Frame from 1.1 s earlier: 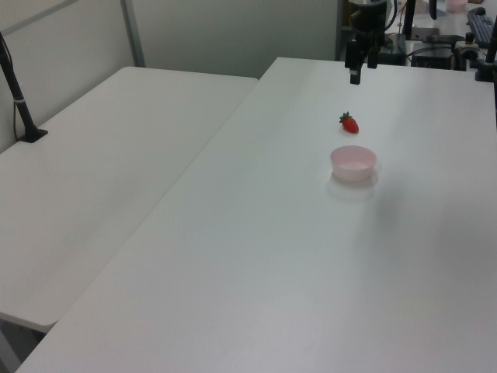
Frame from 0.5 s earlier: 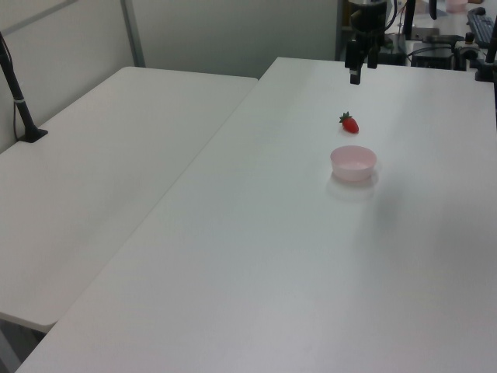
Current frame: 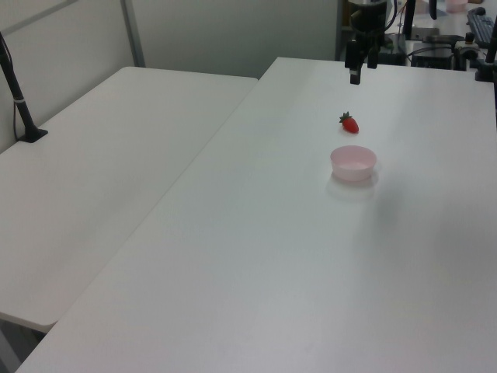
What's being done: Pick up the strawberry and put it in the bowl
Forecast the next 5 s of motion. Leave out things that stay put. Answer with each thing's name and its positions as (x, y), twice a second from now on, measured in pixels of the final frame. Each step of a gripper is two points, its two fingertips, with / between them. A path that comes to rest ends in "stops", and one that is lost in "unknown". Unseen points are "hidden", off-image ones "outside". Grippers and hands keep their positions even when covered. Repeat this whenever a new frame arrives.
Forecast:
gripper: (372, 69)/(356, 84) (372, 69)/(356, 84) (372, 68)/(356, 82) (374, 65)/(358, 79) (368, 69)/(350, 82) (362, 80)/(344, 93) (358, 95)/(338, 108) (361, 104)/(339, 115) (363, 110)/(342, 120) (355, 122)/(341, 128) (350, 118)/(341, 125)

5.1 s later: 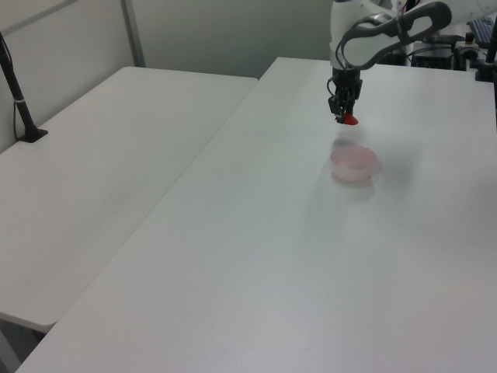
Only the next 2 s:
red strawberry: (347, 119) (345, 129) (347, 149) (348, 164) (348, 164)
gripper: (349, 116)/(341, 123) (342, 115)/(339, 122) (344, 152)/(339, 161) (348, 146)/(337, 162) (357, 95)/(342, 112)

